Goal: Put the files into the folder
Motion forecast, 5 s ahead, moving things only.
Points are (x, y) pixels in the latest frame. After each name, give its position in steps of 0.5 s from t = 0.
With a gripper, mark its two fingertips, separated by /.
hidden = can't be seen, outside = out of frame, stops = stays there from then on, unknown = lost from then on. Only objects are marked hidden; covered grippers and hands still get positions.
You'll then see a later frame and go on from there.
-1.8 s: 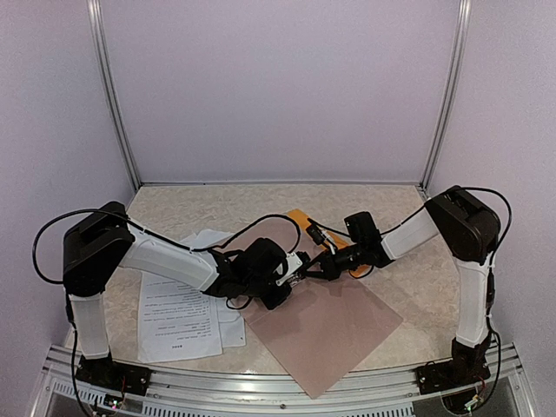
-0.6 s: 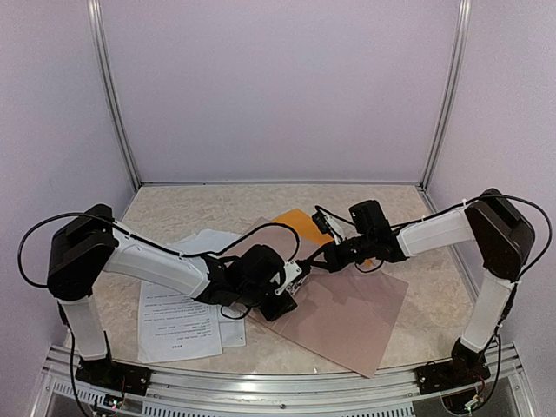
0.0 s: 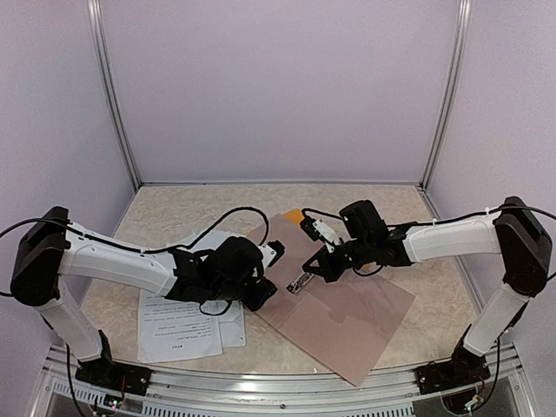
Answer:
printed white sheet: (178, 308) (178, 308) (178, 308) (178, 308) (178, 308) (178, 308) (177, 306) (177, 304) (179, 302) (166, 280) (166, 251)
robot's left gripper: (263, 281)/(275, 291) (226, 271)/(242, 278) (172, 264)/(208, 262) (134, 301)/(162, 289) (125, 322)/(148, 307) (134, 317)/(154, 302) (142, 314)/(154, 304) (141, 299)/(145, 296) (144, 299)/(144, 299) (138, 265)/(138, 265) (153, 209)/(153, 209)
robot's right gripper: (304, 269)/(304, 268) (283, 304)/(290, 296) (277, 292)/(292, 275) (213, 313)/(225, 295) (198, 322)/(208, 308) (202, 327)/(212, 314) (203, 324)/(214, 312) (204, 323)/(214, 311) (206, 322)/(217, 310) (211, 300)/(226, 285) (248, 267)/(266, 255)

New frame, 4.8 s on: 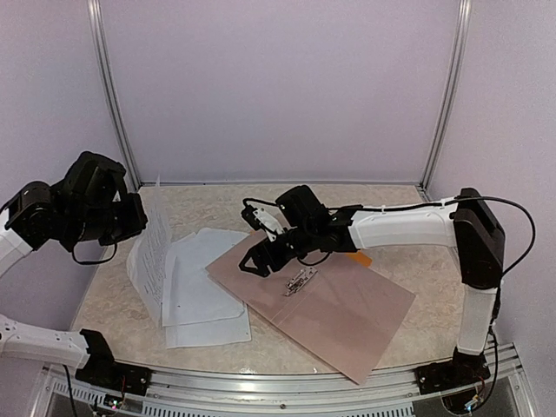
printed white sheet: (150, 255) (202, 243) (253, 230) (254, 238) (254, 245) (257, 248) (260, 248) (263, 248) (264, 254) (264, 259) (261, 248)
robot's left gripper: (146, 219)/(146, 219) (203, 192)/(203, 192) (222, 204)/(222, 204) (234, 241)/(234, 241) (233, 233)/(233, 233) (237, 213)/(237, 213) (247, 210)/(247, 210) (251, 212)/(251, 212) (252, 217)/(252, 217) (252, 224)/(252, 224) (253, 209)/(253, 209)
robot's right gripper: (241, 268)/(258, 255) (279, 256)/(299, 246) (317, 241)/(338, 233) (321, 254)/(342, 246) (320, 256)/(341, 248) (319, 258)/(339, 250) (319, 260)/(339, 252) (319, 262)/(338, 254) stops

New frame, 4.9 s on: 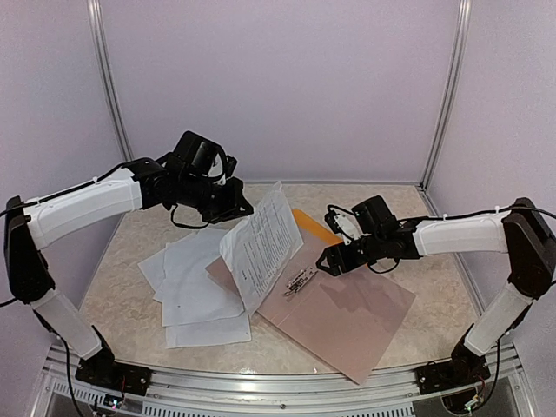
printed white sheet: (261, 248) (262, 244) (268, 242) (273, 253) (274, 264) (271, 262) (261, 260) (257, 264) (260, 266) (261, 264) (263, 251)
robot's left gripper: (252, 211)/(252, 211) (255, 208)/(255, 208) (271, 199)/(271, 199) (257, 216)/(257, 216) (255, 230)/(255, 230) (245, 233)/(245, 233) (239, 233)/(239, 233) (233, 236)/(233, 236) (242, 244)/(242, 244) (244, 238)/(244, 238) (253, 228)/(253, 228)

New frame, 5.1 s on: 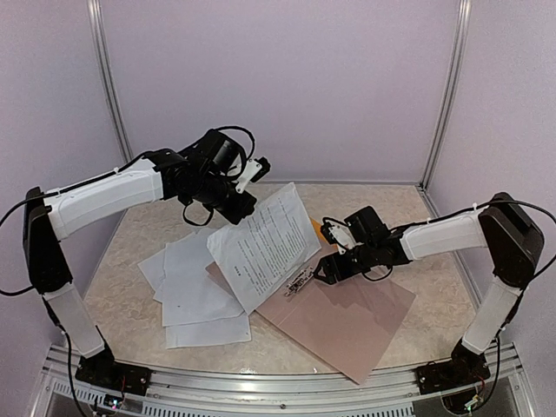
printed white sheet: (263, 247) (263, 249) (263, 250) (265, 253) (268, 258) (272, 263) (265, 268) (263, 271) (262, 265) (259, 258) (258, 259)
robot's left gripper: (253, 212)/(253, 212) (256, 217)/(256, 217) (268, 211)/(268, 211) (270, 217)/(270, 217) (274, 220)/(274, 220) (273, 223)/(273, 223) (265, 233)/(265, 233) (260, 238)/(260, 238) (255, 232)/(255, 232) (261, 212)/(261, 212) (265, 220)/(265, 220)

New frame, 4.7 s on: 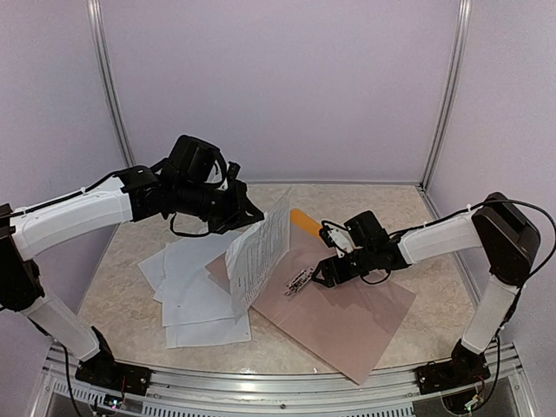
printed white sheet: (257, 255) (258, 263) (259, 272) (258, 271) (260, 265) (264, 261) (269, 259) (270, 255) (273, 255) (274, 255) (273, 260)
robot's left gripper: (263, 217)/(263, 217) (249, 221)/(249, 221) (252, 235)/(252, 235) (248, 235)/(248, 235) (250, 230)/(250, 230) (248, 225)/(248, 225) (252, 224)/(252, 224) (255, 220)/(255, 220) (258, 224)/(258, 224) (258, 224)/(258, 224) (255, 228)/(255, 228)
robot's right gripper: (313, 278)/(331, 271) (313, 278)/(331, 271) (314, 278)/(333, 271) (315, 278)/(334, 271) (316, 278)/(335, 270) (329, 270)/(349, 263) (336, 265)/(357, 258) (337, 266)/(357, 259) (336, 270)/(356, 263) stops

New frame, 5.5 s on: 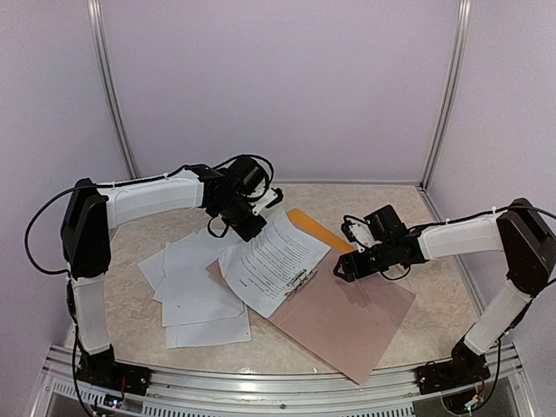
robot's left gripper: (255, 231)/(257, 233) (251, 224)/(260, 233) (241, 220)/(256, 233) (232, 238)/(254, 245) (238, 262)/(259, 265) (253, 258)/(272, 260) (267, 254)/(284, 252) stops
robot's right gripper: (335, 271)/(355, 265) (335, 272)/(354, 265) (324, 271)/(343, 262) (284, 283)/(296, 268) (283, 296)/(294, 282) (286, 297)/(297, 283) (293, 292)/(305, 279) (291, 296)/(303, 283) (284, 293)/(294, 281) (283, 300)/(292, 288) (284, 299)/(291, 288)

